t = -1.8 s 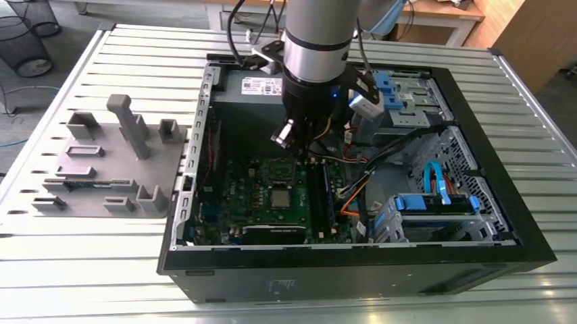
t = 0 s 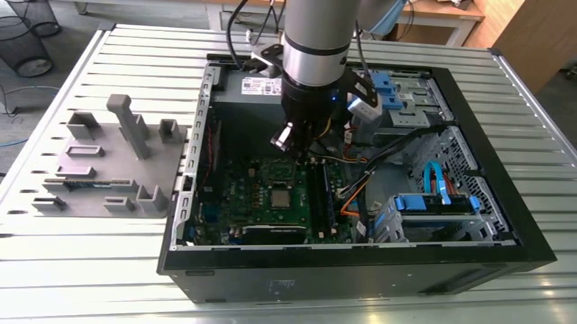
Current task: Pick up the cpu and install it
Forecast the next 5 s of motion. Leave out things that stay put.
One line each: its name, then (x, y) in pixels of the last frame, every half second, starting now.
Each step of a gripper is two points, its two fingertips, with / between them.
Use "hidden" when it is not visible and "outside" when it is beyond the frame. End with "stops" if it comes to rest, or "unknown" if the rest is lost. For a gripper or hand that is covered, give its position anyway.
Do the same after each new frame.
metal CPU socket load plate: (280, 171) (280, 171) (280, 172) (280, 172) (280, 173) (280, 174) (280, 174) (280, 175) (280, 176) (280, 187) (280, 199)
gripper: (301, 162)/(301, 162) (301, 163)/(300, 163) (300, 163)/(300, 164) (300, 164)/(300, 164) (301, 165)/(300, 165) (303, 166)/(303, 166) (303, 167)/(303, 167) (304, 168)/(303, 168) (304, 171)/(304, 171) (304, 174)/(304, 174) (305, 176)/(305, 176)

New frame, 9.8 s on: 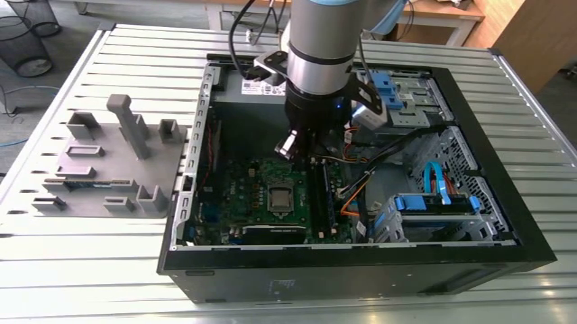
gripper: (305, 168)/(304, 168) (305, 170)/(305, 171) (305, 174)/(305, 174) (303, 179)/(303, 179) (301, 182)/(301, 182) (299, 183)/(299, 183) (299, 183)/(299, 183) (294, 183)/(294, 183) (289, 183)/(289, 184) stops

